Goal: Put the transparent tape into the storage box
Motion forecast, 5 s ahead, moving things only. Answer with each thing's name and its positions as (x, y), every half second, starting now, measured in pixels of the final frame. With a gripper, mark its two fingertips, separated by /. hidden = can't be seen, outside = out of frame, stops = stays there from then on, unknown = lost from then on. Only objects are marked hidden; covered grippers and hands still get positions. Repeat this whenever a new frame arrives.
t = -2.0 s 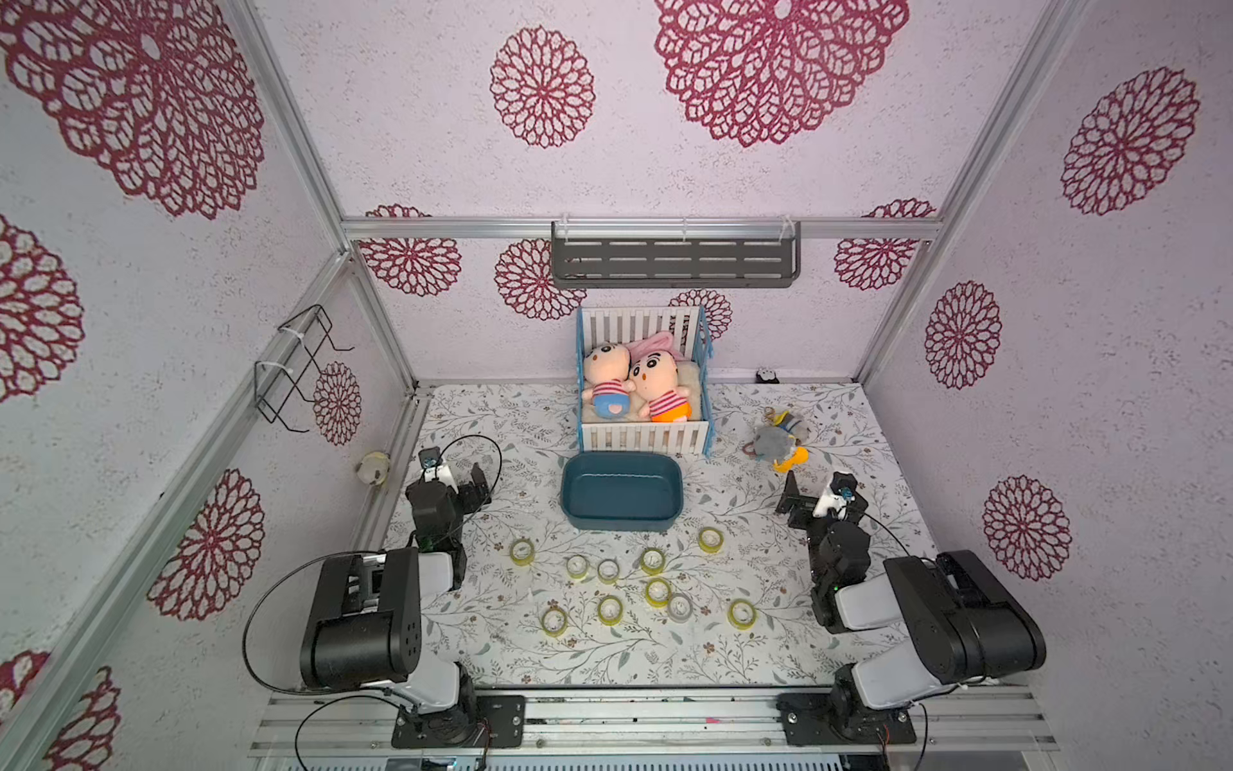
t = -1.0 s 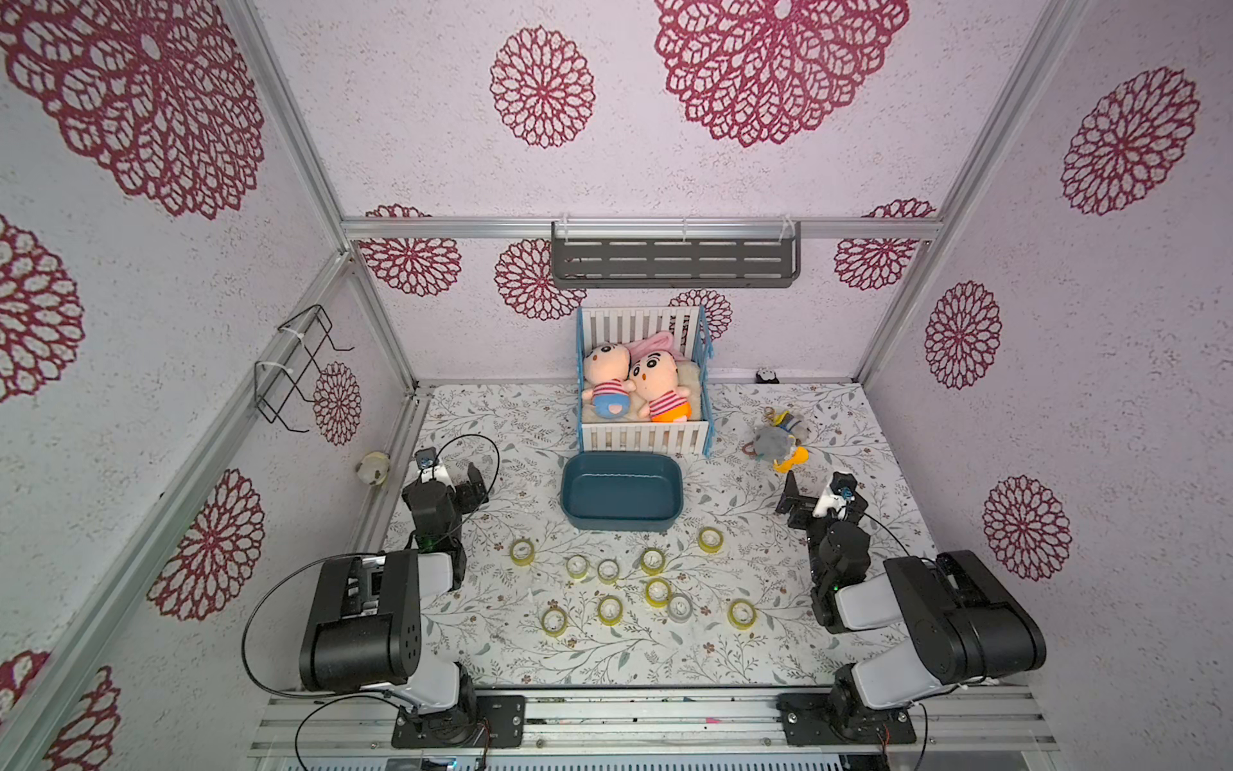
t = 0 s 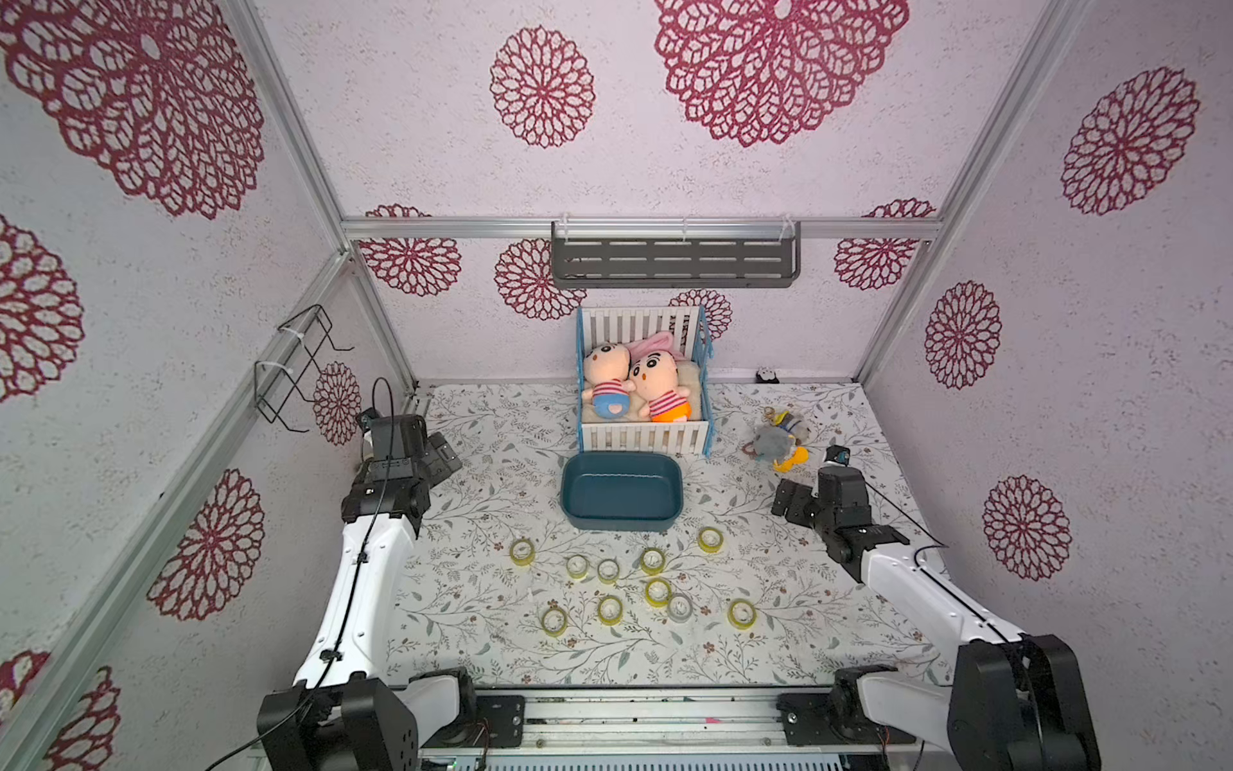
yellowish transparent tape roll: (709, 540) (709, 540) (709, 540) (710, 539) (710, 538) (711, 538) (714, 515) (702, 495) (642, 487) (645, 505) (645, 505)
robot's left gripper: (391, 481)/(439, 451) (448, 519)/(492, 494) (484, 521)/(527, 501) (488, 522)/(535, 509) (484, 520)/(531, 507) (478, 515)/(526, 502) (472, 516)/(521, 503) (469, 508)/(518, 497) (501, 505)/(546, 495) stops
robot's right gripper: (778, 489)/(825, 503) (746, 528)/(784, 539) (720, 530)/(754, 540) (714, 534)/(746, 542) (709, 529)/(740, 536) (715, 538)/(742, 542) (731, 540)/(735, 541) (715, 482)/(719, 483) (653, 492)/(657, 492) (639, 494)/(662, 493) (647, 457)/(681, 457)

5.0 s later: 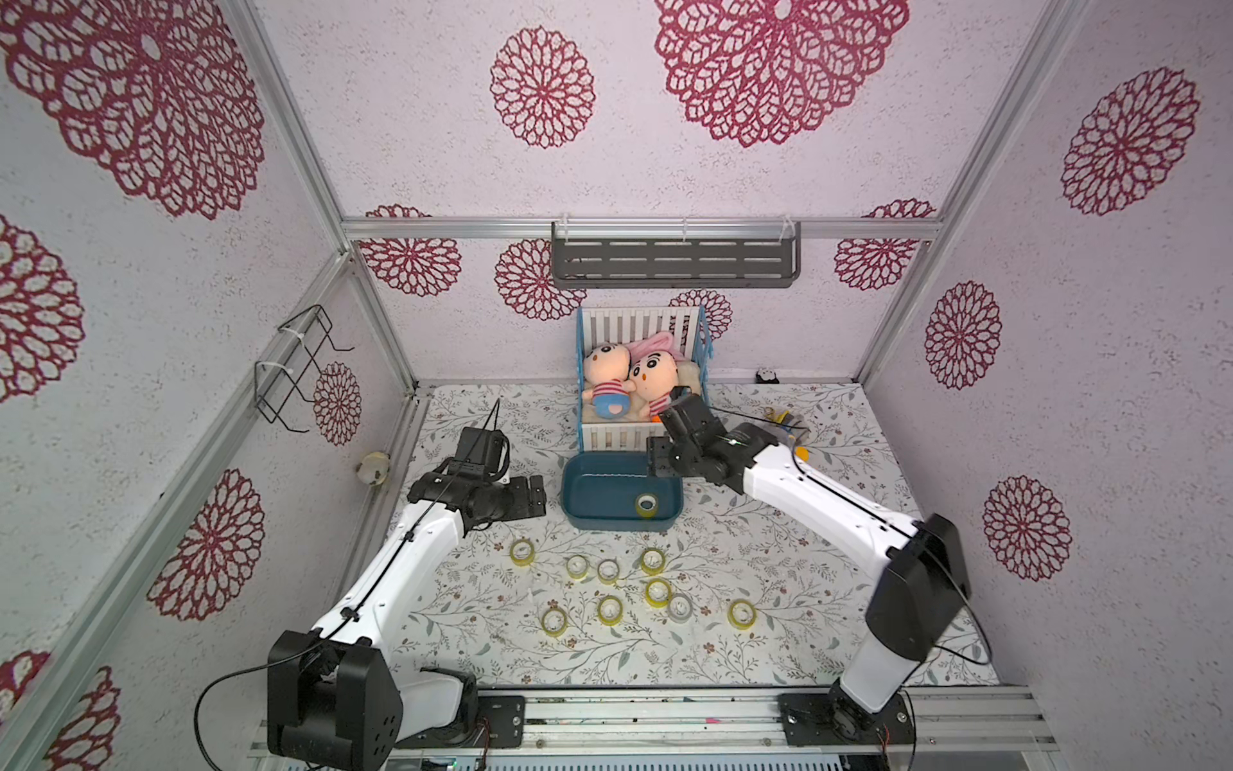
robot's right gripper: (647, 457)/(681, 457) (705, 529)/(753, 530) (739, 584)/(789, 596) (746, 598)/(781, 610) (719, 610)/(754, 619) (711, 612)/(741, 619) (711, 613)/(737, 618) (717, 611)/(733, 614) (727, 602)/(735, 603) (684, 516)/(691, 516) (617, 481)/(623, 481)

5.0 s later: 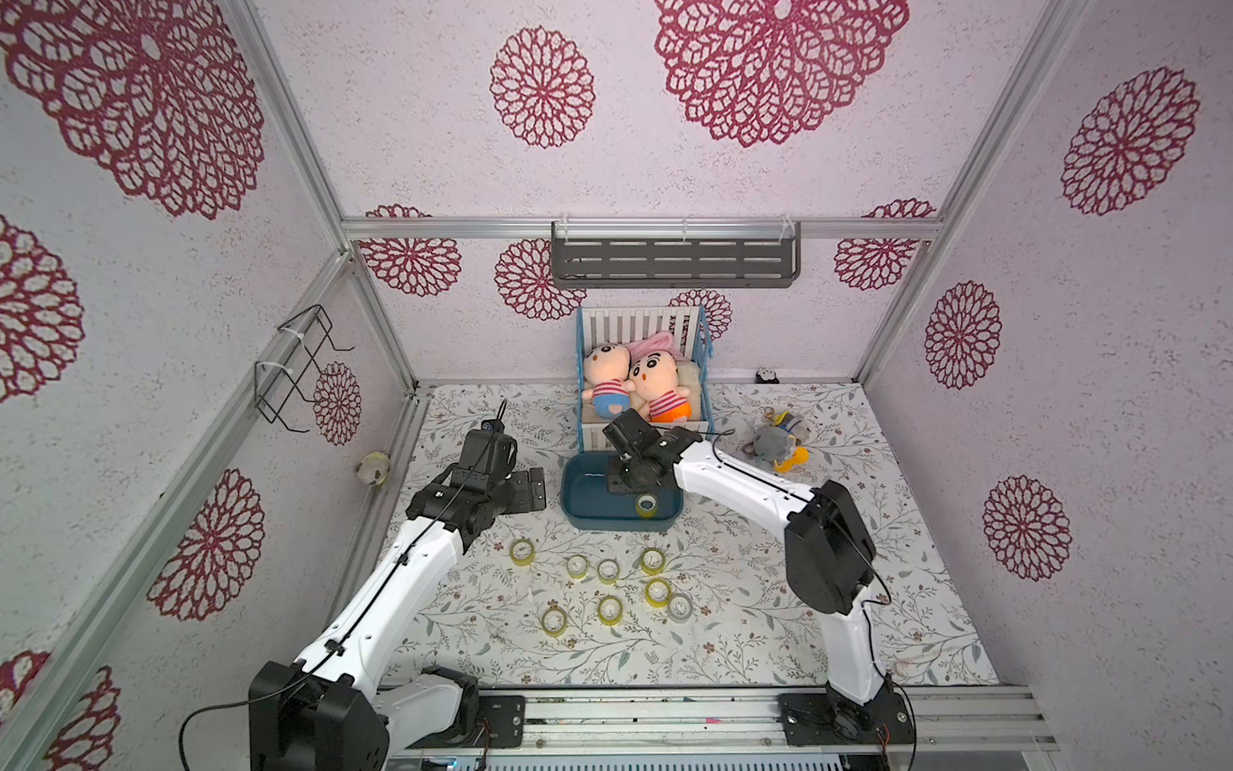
robot's left gripper: (487, 488)/(539, 484) (477, 487)/(530, 480) (476, 489)/(529, 483) (477, 510)/(530, 504) (511, 524)/(559, 518) (513, 527)/(560, 521) (513, 527)/(560, 521) (513, 527)/(560, 521) (513, 527)/(560, 521) (513, 527)/(560, 521) (505, 517)/(553, 512)
robot's right gripper: (617, 481)/(623, 481) (590, 489)/(622, 487) (598, 465)/(634, 463) (668, 514)/(703, 513) (689, 580)/(724, 577) (679, 606)/(716, 598) (685, 612)/(720, 604) (680, 608)/(715, 600) (685, 609)/(717, 601) (701, 604)/(708, 603) (714, 585)/(721, 584)

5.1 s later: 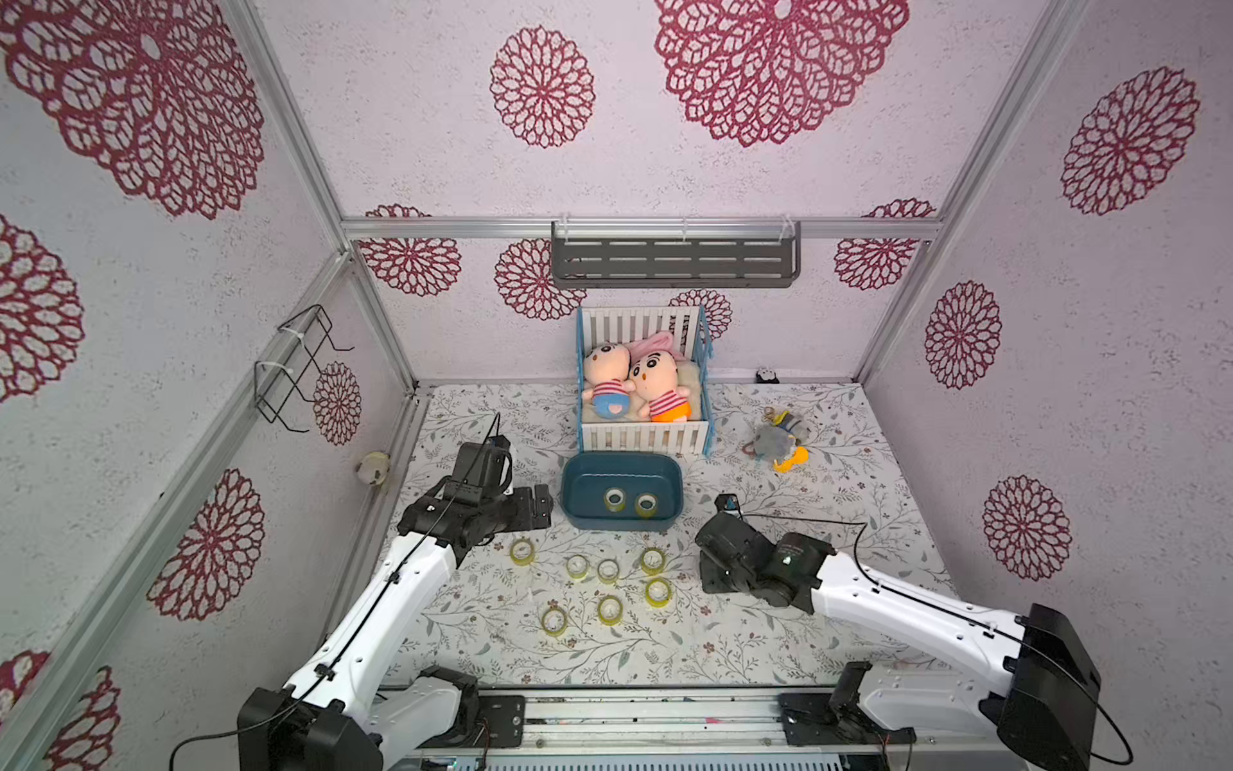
clear whitish tape roll: hidden (658, 478) (616, 473) (588, 490) stops
robot's left gripper: (503, 508)/(552, 504) (477, 473)/(526, 463) (469, 479)/(519, 470) (477, 480)/(527, 473) (472, 477)/(524, 470) (489, 485)/(538, 480) (494, 492)/(542, 488) stops
robot's right gripper: (710, 567)/(717, 567) (666, 475)/(673, 475) (626, 480)/(632, 479) (579, 486)/(607, 481) (583, 467)/(617, 461) (625, 471)/(662, 467) (678, 551)/(713, 550) (671, 587)/(704, 585) (661, 597)/(694, 593) (665, 596)/(700, 592) (680, 599)/(714, 595)

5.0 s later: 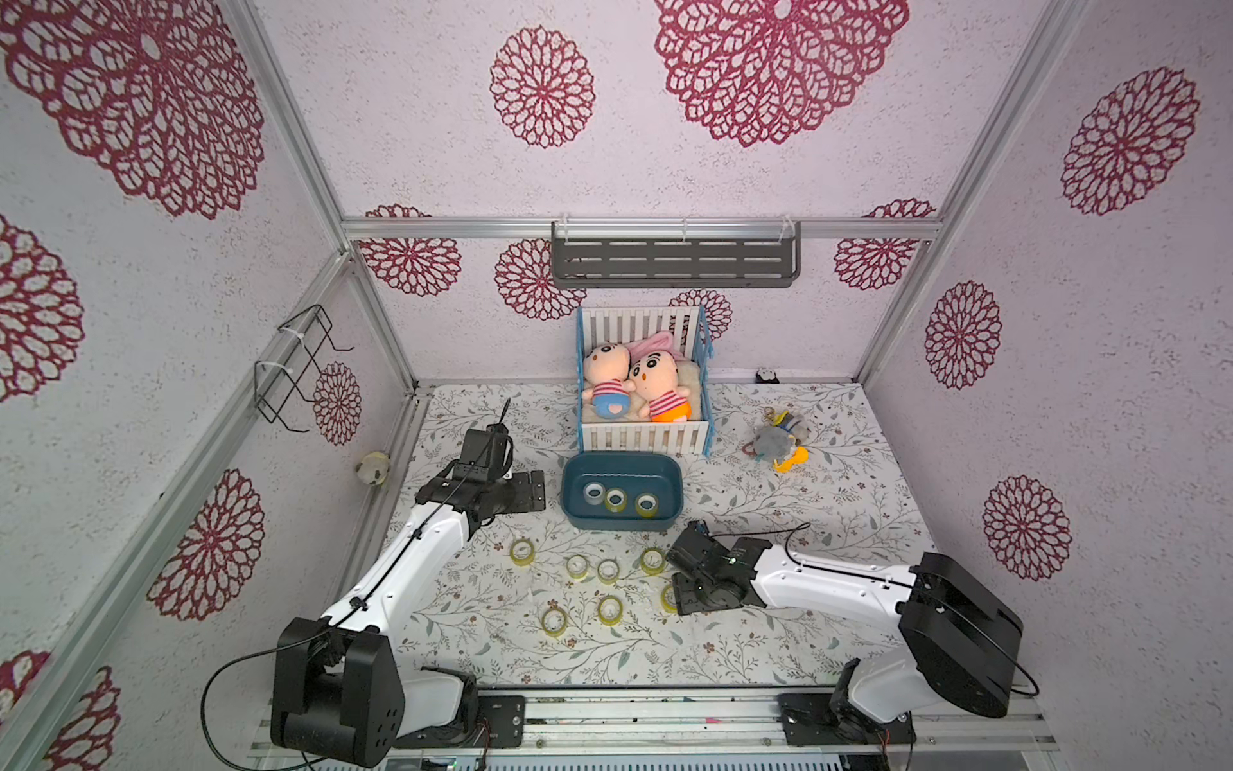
yellowish transparent tape roll: (672, 599) (678, 601) hidden (694, 538) (644, 488) hidden (640, 476) stops
robot's left gripper: (494, 493)/(542, 489) (494, 493)/(543, 489) (494, 493)/(542, 489) (498, 493)/(546, 490) (520, 495)/(568, 498) (516, 495)/(564, 497) (506, 490)/(557, 486) (500, 520)/(551, 513) stops
robot's right gripper: (680, 599)/(714, 595) (682, 603)/(711, 600) (709, 602)/(717, 601) (702, 539)/(710, 539) (653, 486)/(660, 486) (622, 476)/(652, 475) (643, 475)/(674, 473) (669, 537)/(695, 533) (657, 577)/(684, 574) (624, 593)/(659, 587) (610, 609)/(645, 599)

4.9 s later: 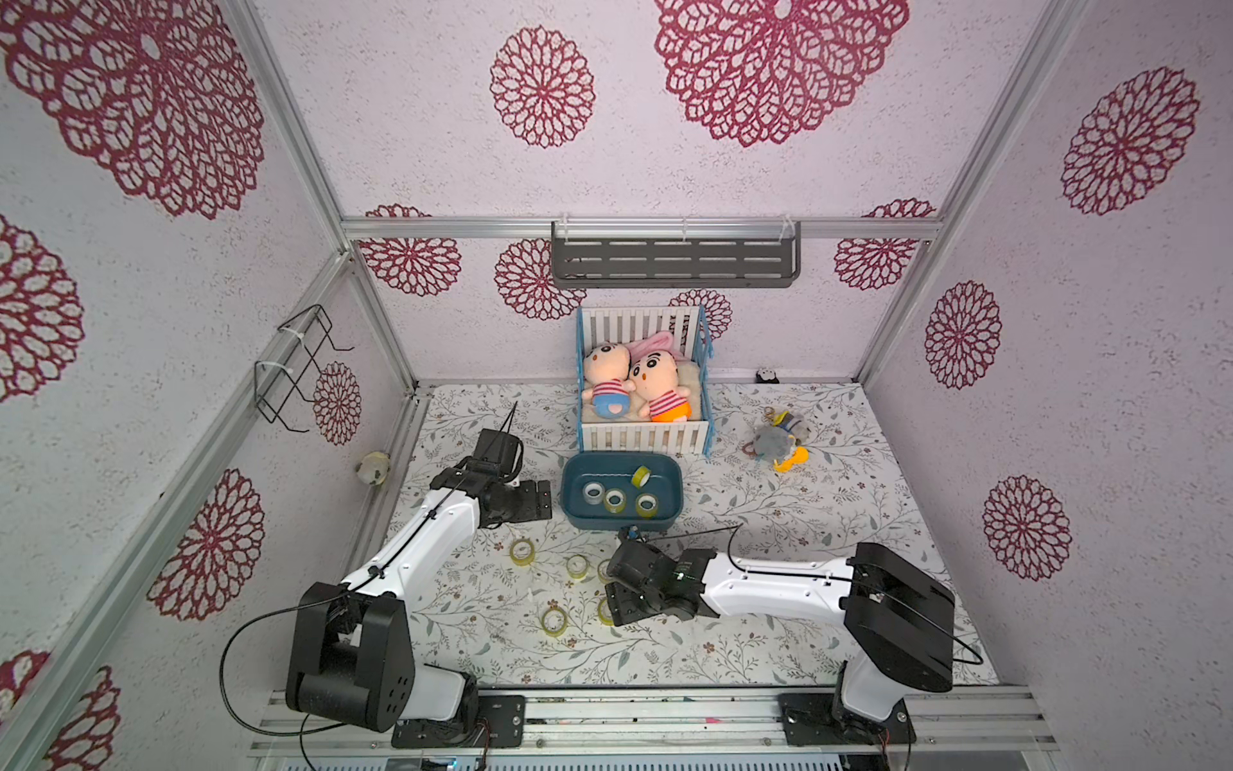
yellowish transparent tape roll: (609, 609) (628, 609) (647, 607) (661, 575) (652, 507) (625, 482) stops
robot's right gripper: (610, 606)/(645, 596) (624, 606)/(659, 596) (652, 604)/(666, 601) (671, 593)/(678, 592) (661, 494)/(667, 495) (614, 475)/(643, 475) (634, 479)/(664, 479) (683, 539)/(707, 539) (682, 550)/(701, 552) (651, 555)/(672, 553) (659, 562)/(687, 559)

